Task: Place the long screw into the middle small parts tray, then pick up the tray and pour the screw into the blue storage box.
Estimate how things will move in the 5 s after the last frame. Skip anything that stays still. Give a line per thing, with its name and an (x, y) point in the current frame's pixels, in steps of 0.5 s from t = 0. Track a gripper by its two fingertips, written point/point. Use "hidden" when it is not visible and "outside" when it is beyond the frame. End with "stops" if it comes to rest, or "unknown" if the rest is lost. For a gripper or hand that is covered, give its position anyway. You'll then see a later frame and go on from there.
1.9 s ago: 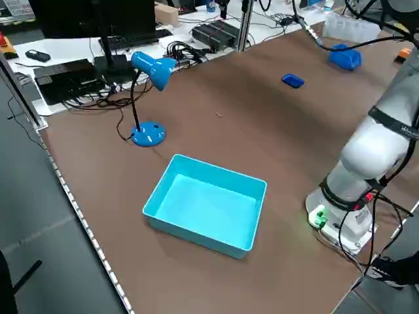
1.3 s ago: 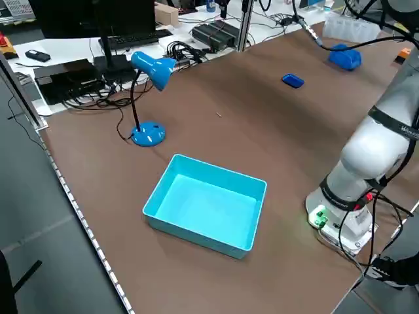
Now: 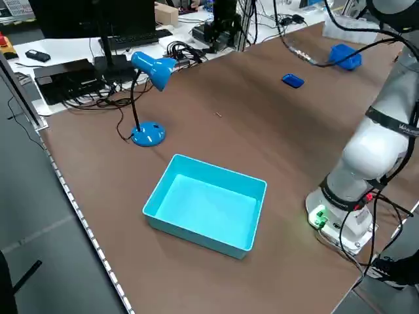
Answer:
long screw: (219, 114) (219, 114) (219, 114) (219, 114) (219, 114) (219, 114) (219, 114) (219, 114) (226, 107) (244, 87) (262, 67)
left gripper: (213, 52)/(232, 44) (210, 80)/(227, 72) (209, 97)/(225, 89) (210, 107)/(224, 100) (212, 112)/(224, 106) (213, 116)/(223, 111) (215, 115)/(221, 112) (216, 115)/(220, 113) (225, 107)/(227, 106) (243, 87)/(245, 86) (261, 67)/(263, 66)

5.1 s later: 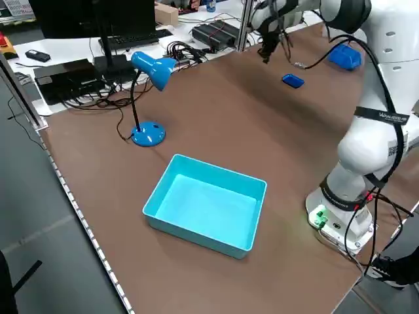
long screw: (266, 63) (277, 67) (288, 71) (292, 74) (293, 77) (294, 80) stops
left gripper: (265, 63)/(267, 62) (276, 67)/(278, 66) (288, 71)/(290, 70) (286, 66)/(290, 63) (281, 59)/(288, 54) (277, 52)/(286, 44) (264, 42)/(277, 34) (249, 30)/(266, 23) (240, 24)/(259, 17) (235, 21)/(255, 14) (232, 19)/(252, 12)
right gripper: outside outside outside outside outside outside outside (316, 43)/(320, 45) (311, 52)/(316, 54) (305, 66)/(309, 68) (300, 75)/(304, 77)

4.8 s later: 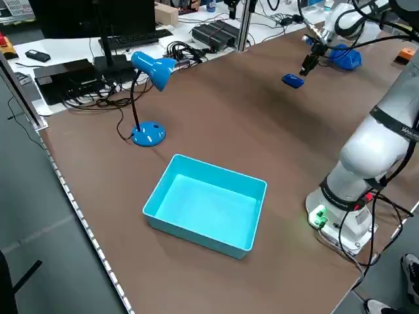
long screw: (294, 81) (294, 81) (294, 81) (294, 81) (294, 82) (293, 81) (292, 80) (295, 71) (304, 49) (324, 39) (340, 37)
small blue parts tray: (293, 80) (293, 80) (293, 80) (293, 80) (292, 81) (291, 80) (291, 79) (294, 70) (303, 49) (323, 38) (339, 36)
right gripper: (301, 74)/(304, 76) (299, 76)/(303, 78) (298, 77)/(302, 79) (298, 79)/(302, 81) (298, 80)/(301, 81) (298, 79)/(300, 80) (297, 77)/(299, 79) (301, 68)/(303, 69) (312, 46)/(314, 48) (331, 36)/(333, 37) (345, 33)/(347, 35)

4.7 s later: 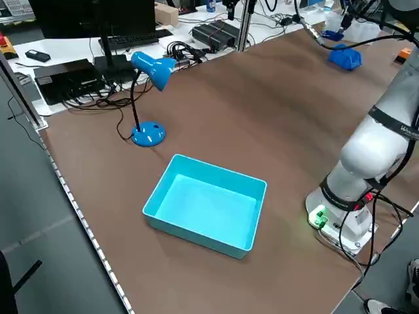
long screw: (333, 37) (344, 38) (355, 39) (356, 39) (354, 38) (353, 40) (352, 42) hidden hidden hidden hidden
small blue parts tray: (332, 35) (343, 37) (355, 38) (356, 37) (354, 36) (353, 36) (353, 37) (351, 39) (352, 38) stops
right gripper: (339, 33)/(341, 34) (349, 34)/(351, 35) (358, 35)/(360, 36) (358, 33)/(360, 34) (356, 31)/(358, 32) (355, 30)/(357, 30) (355, 30)/(356, 30) (353, 31)/(355, 31) (354, 31)/(356, 31) (356, 31)/(358, 31) (357, 29)/(359, 29)

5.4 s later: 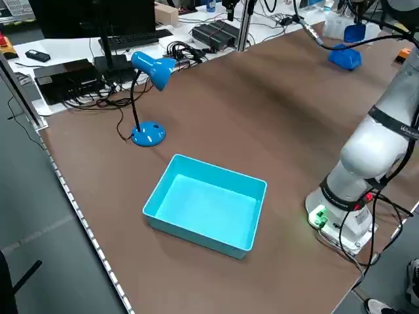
small blue parts tray: (355, 33) (334, 41) (314, 49) (299, 58) (295, 68) (291, 79) (289, 83) stops
right gripper: (357, 26)/(359, 26) (339, 35)/(341, 36) (320, 45)/(322, 46) (306, 55)/(308, 56) (301, 65)/(303, 67) (296, 76)/(298, 77) outside outside outside outside outside

